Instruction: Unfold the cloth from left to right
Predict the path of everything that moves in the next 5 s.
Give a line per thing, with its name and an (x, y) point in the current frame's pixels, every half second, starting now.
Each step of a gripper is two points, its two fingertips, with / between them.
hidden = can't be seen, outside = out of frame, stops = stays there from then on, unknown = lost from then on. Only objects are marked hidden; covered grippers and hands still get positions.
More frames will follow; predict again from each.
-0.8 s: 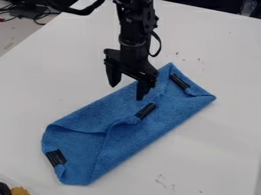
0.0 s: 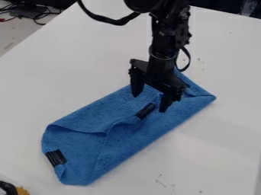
blue cloth: (124, 124) (124, 124) (124, 124) (124, 124) (124, 124) (124, 124) (124, 124) (125, 124) (128, 128) (133, 132) (134, 133)
black robot gripper: (135, 97)/(162, 112) (135, 103)/(162, 118) (135, 109)/(161, 123) (133, 106)/(159, 121) (134, 104)/(155, 117) (141, 112)/(150, 118) (147, 112)/(152, 114) (157, 108)/(162, 110) (177, 136)/(182, 138) (191, 154)/(198, 156) (194, 158)/(201, 160)

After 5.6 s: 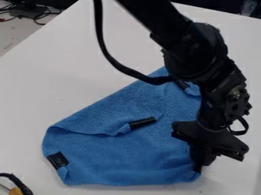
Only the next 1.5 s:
black robot gripper: (197, 163)/(204, 166) (198, 160)/(227, 170) (204, 154)/(243, 172) (206, 151)/(245, 171)

